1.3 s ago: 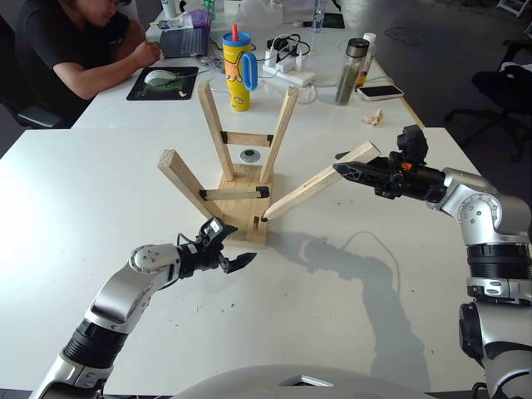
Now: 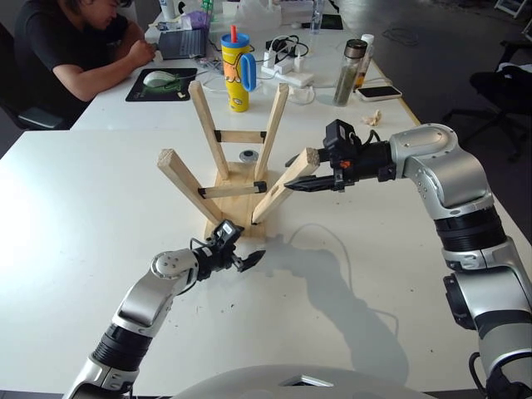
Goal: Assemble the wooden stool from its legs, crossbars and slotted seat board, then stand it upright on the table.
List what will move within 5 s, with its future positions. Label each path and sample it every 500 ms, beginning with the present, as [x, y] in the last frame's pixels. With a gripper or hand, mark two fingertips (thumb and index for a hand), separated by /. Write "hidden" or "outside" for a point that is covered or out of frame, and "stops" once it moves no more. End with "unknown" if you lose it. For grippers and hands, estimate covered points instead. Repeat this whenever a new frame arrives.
wooden stool leg: [284, 186] [277, 178] [270, 171] [263, 163] [258, 161] [251, 159] [238, 161] [233, 162] stops
wooden stool: [229, 176] [223, 170] [218, 164] [213, 158] [216, 156] [215, 155] [203, 156] [200, 155] stops
left gripper: [244, 229]/[266, 251] [237, 223]/[262, 242] [230, 217]/[257, 232] [223, 212]/[253, 223] [222, 210]/[253, 220] [223, 208]/[255, 218] [224, 209]/[256, 219] [209, 208]/[241, 222] [201, 170]/[227, 190] [193, 131]/[213, 158] [173, 108]/[206, 136]
right gripper: [285, 165]/[284, 185] [277, 157]/[276, 177] [269, 149]/[267, 168] [260, 140]/[258, 159] [253, 136]/[251, 154] [244, 133]/[241, 152] [230, 138]/[228, 157] [227, 137]/[223, 156] [226, 138]/[222, 156] stops

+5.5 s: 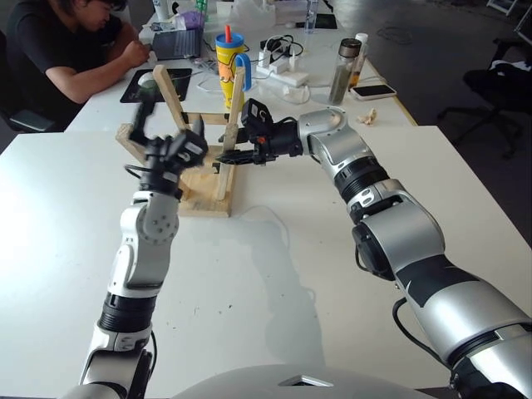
wooden stool leg: [226, 162] [226, 162] [226, 162] [226, 163] [227, 163] [229, 163] [229, 164] [230, 165] [230, 164] [218, 173] [195, 192]
wooden stool: [193, 154] [193, 154] [193, 155] [194, 154] [195, 154] [197, 154] [199, 154] [200, 155] [199, 154] [211, 160] [237, 173]
left gripper: [150, 90]/[199, 116] [171, 143]/[205, 156] [191, 197]/[211, 197] [192, 195]/[204, 196] [192, 195]/[200, 196] [193, 195]/[201, 196] [195, 196]/[203, 196] [195, 196]/[204, 197] [196, 195]/[204, 195] [193, 193]/[201, 193] [169, 196]/[176, 196]
right gripper: [219, 140]/[215, 159] [219, 140]/[215, 159] [219, 140]/[215, 160] [254, 145]/[247, 162] outside outside outside [215, 86]/[209, 90] [255, 86]/[250, 89] [218, 145]/[215, 149] [220, 177]/[217, 180]

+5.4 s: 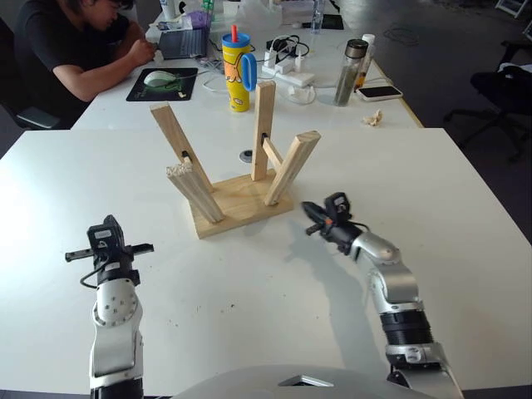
wooden stool leg: [196, 193] [197, 192] [216, 170] [225, 153] [171, 174] [146, 190] [165, 178] [175, 172] [176, 171] stops
wooden stool: [239, 173] [239, 173] [260, 174] [273, 175] [233, 180] [208, 174] [211, 200] [213, 212] [213, 212] stops
left gripper: [108, 215]/[112, 215] [172, 225]/[177, 225] [187, 211]/[191, 213] [196, 203]/[198, 206] [184, 234]/[185, 238] [181, 237]/[183, 241] [168, 213]/[170, 216] [161, 205]/[163, 212] [159, 211]/[161, 228] [157, 217]/[160, 244] [155, 224]/[160, 243]
right gripper: [303, 202]/[301, 204] [296, 197]/[294, 200] [306, 215]/[304, 218] [316, 230]/[314, 234] [313, 213]/[312, 217] [301, 190]/[300, 194] [310, 208]/[308, 211] [305, 221]/[303, 230] [290, 230]/[284, 251] [275, 240]/[266, 273] [270, 243]/[263, 260]

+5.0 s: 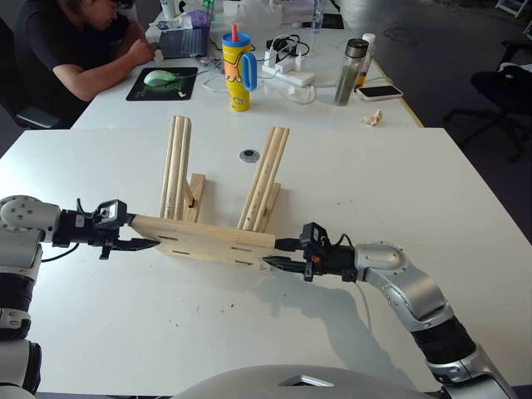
wooden stool leg: [175, 168] [180, 163] [187, 194] [190, 206] [191, 204] [191, 189] [186, 161] [170, 131] stops
wooden stool: [213, 208] [223, 201] [230, 175] [227, 156] [225, 152] [225, 141] [221, 122] [207, 102] stops
left gripper: [155, 224]/[160, 243] [155, 212]/[159, 222] [156, 168]/[160, 168] [126, 159]/[129, 156] [148, 218]/[149, 220] [191, 227]/[191, 232] [207, 181]/[209, 184] [195, 132]/[199, 135] [195, 146]/[198, 146] [204, 129]/[207, 129] [215, 131]/[218, 131]
right gripper: [269, 243]/[263, 259] [295, 214]/[292, 223] [315, 173]/[313, 185] [327, 188]/[325, 197] [312, 218]/[311, 223] [286, 204]/[285, 208] [271, 165]/[269, 168] [295, 121]/[292, 123] [325, 132]/[322, 133] [322, 119]/[319, 120] [321, 121]/[318, 122]
person's hand: [153, 42]/[156, 49] [151, 42]/[154, 49] [148, 42]/[152, 48] [149, 39]/[153, 46] [150, 37]/[156, 45] [152, 37]/[157, 45] [154, 37]/[159, 46] [153, 37]/[157, 46] [152, 38]/[158, 46] [157, 46]/[165, 54] [149, 66]/[156, 72]

